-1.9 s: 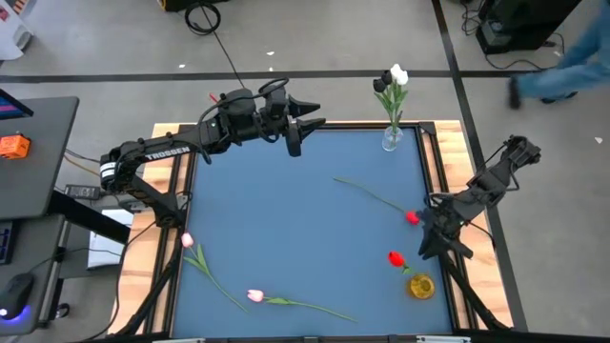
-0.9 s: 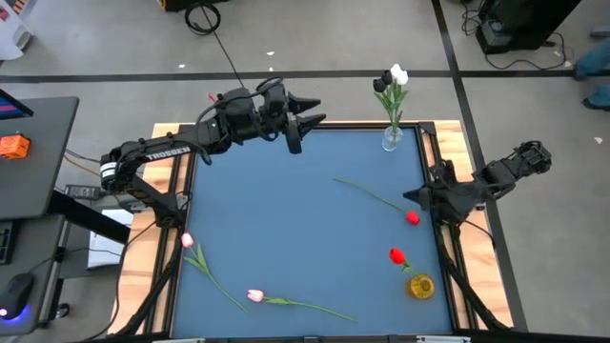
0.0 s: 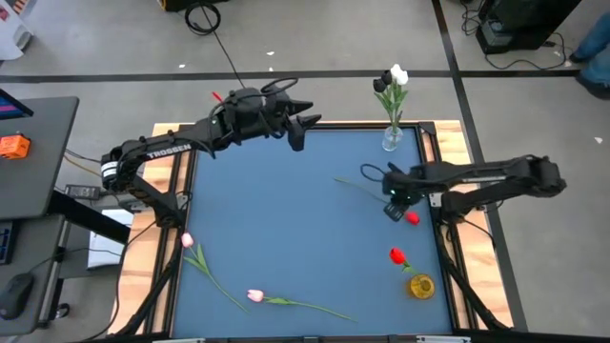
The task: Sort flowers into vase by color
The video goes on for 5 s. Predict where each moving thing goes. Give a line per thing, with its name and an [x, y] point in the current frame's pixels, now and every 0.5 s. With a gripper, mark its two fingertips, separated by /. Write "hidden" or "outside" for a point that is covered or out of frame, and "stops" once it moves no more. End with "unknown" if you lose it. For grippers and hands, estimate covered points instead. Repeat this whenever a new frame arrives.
red tulip: [383, 200] [383, 200] [383, 201] [381, 200] [372, 194] [369, 188] [370, 184] [372, 179] [376, 168] [380, 157] [380, 153]
robot's left gripper: [313, 105]/[321, 116] [309, 125]/[317, 136] [306, 125]/[314, 136] [306, 124]/[314, 136] [344, 170]/[343, 188] [346, 172]/[345, 184] [346, 178]/[345, 182] [338, 178]/[338, 178] [365, 153]/[365, 153] [373, 168]/[373, 168] [372, 164]/[372, 164]
robot's right gripper: [396, 203]/[401, 199] [397, 210]/[401, 205] [401, 215]/[404, 212] [397, 218]/[397, 218] [371, 213]/[371, 213] [364, 209]/[364, 209] [361, 206]/[362, 206] [369, 175]/[372, 172] [414, 150]/[414, 146] [384, 151]/[384, 145] [373, 156]/[373, 152]

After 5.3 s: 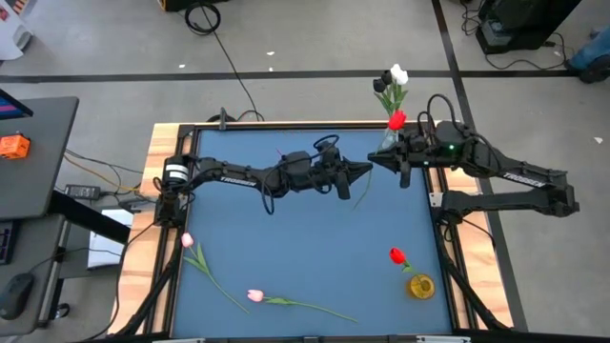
red tulip: [379, 152] [394, 163] [409, 173] [417, 199] [425, 224] [430, 245] [426, 251] [422, 258] [417, 261] stops
robot's left gripper: [372, 165]/[372, 165] [367, 160]/[369, 167] [337, 117]/[340, 129] [339, 122]/[341, 134] stops
robot's right gripper: [368, 158]/[369, 157] [379, 169]/[379, 169] [397, 184]/[396, 184] [415, 217]/[415, 216] [432, 240]/[432, 239] [427, 259]/[426, 259] [424, 269]/[423, 269] [412, 262]/[411, 260] [420, 272]/[418, 267] [439, 268]/[431, 258] [434, 210]/[428, 201]

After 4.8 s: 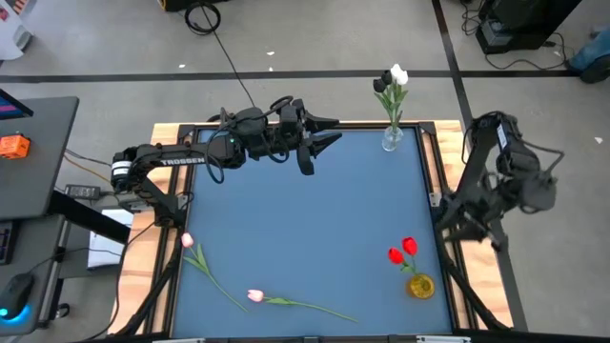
pink tulip: [206, 269] [206, 269] [206, 269] [206, 269] [206, 269] [206, 269] [206, 269] [206, 269] [208, 269] [221, 258] [272, 204]
robot's left gripper: [339, 122]/[341, 134] [339, 123]/[341, 134] [341, 133]/[342, 139] [321, 176]/[328, 178] [256, 225]/[266, 225] [227, 248]/[237, 247] [212, 279]/[223, 279] [202, 271]/[212, 271] [205, 275]/[212, 275] [218, 272]/[219, 272] [270, 231]/[271, 231]
robot's right gripper: [443, 243]/[435, 234] [426, 181]/[423, 175] [407, 173]/[408, 169] [403, 157]/[406, 154] [416, 141]/[420, 139] [406, 145]/[410, 143] [393, 154]/[397, 152] [389, 159]/[394, 157] [389, 158]/[394, 157] [383, 160]/[388, 158] [370, 169]/[373, 165]

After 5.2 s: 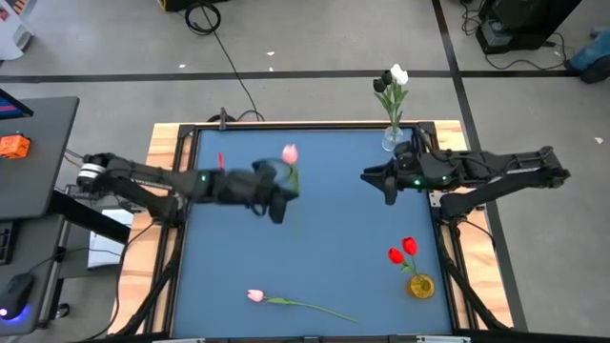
pink tulip: [293, 183] [315, 174] [338, 166] [341, 161] [354, 152] [372, 155] [388, 171] [419, 174] [433, 199] [447, 224] [444, 243]
robot's left gripper: [296, 198]/[296, 199] [330, 175]/[330, 176] [341, 176]/[341, 177] [340, 177]/[340, 179] [325, 149]/[325, 159] [291, 144]/[291, 156] [294, 161]/[292, 174] stops
robot's right gripper: [363, 176]/[366, 171] [343, 175]/[347, 165] [341, 172]/[343, 163] [334, 172]/[335, 169] [352, 154]/[352, 153] [366, 169]/[366, 168] [381, 173]/[381, 172] [417, 179]/[417, 178] [443, 225]/[442, 224] [442, 235]/[441, 235] [439, 260]/[438, 260]

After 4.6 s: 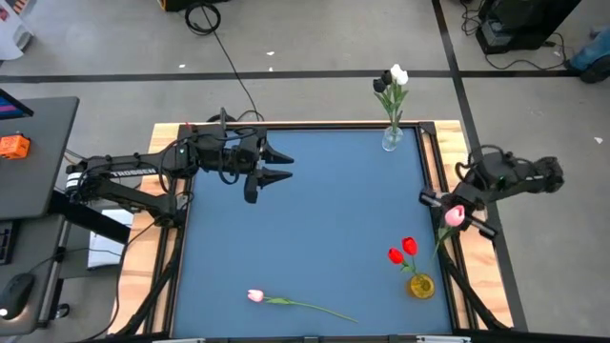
pink tulip: [446, 229] [443, 247] [436, 260] [425, 268] [417, 271] stops
robot's left gripper: [294, 161]/[292, 174] [294, 161]/[292, 174] [294, 161]/[292, 174] [294, 161]/[292, 174] [294, 161]/[292, 174] [294, 161]/[292, 174] [294, 158]/[293, 170] [294, 151]/[294, 158] [316, 221]/[315, 232] [301, 288]/[295, 300] [293, 296]/[288, 308]
robot's right gripper: [440, 240]/[439, 240] [437, 263]/[436, 262] [435, 268]/[433, 267] [437, 273]/[426, 266] [449, 254]/[437, 247] [449, 210]/[438, 202] [423, 174]/[418, 168] [408, 172]/[406, 167] [406, 176]/[404, 171] [406, 178]/[403, 173] [405, 180]/[402, 176]

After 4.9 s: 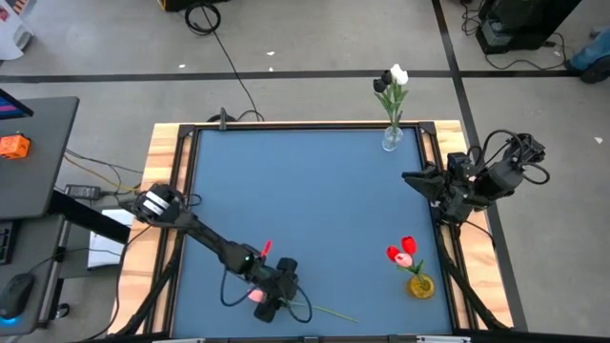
pink tulip: [292, 303] [292, 300] [292, 297] [302, 270] [318, 227] [333, 213] [340, 215] [342, 217] [341, 200] [349, 175] [387, 148]
robot's left gripper: [295, 295]/[289, 307] [292, 295]/[288, 305] [290, 296]/[288, 301] [292, 270]/[291, 271] [310, 223]/[309, 224] [331, 210]/[330, 211] [342, 213]/[342, 213] [342, 214]/[341, 215] [343, 214]/[342, 215] [329, 182]/[322, 196] [312, 181]/[310, 186]
robot's right gripper: [405, 180]/[402, 176] [404, 181]/[402, 177] [402, 184]/[400, 179] [404, 184]/[401, 179] [396, 191]/[394, 187] [378, 205]/[372, 203] [352, 220]/[348, 220] [342, 226]/[339, 225] [342, 223]/[342, 223] [341, 189]/[341, 188] [381, 156]/[381, 156]

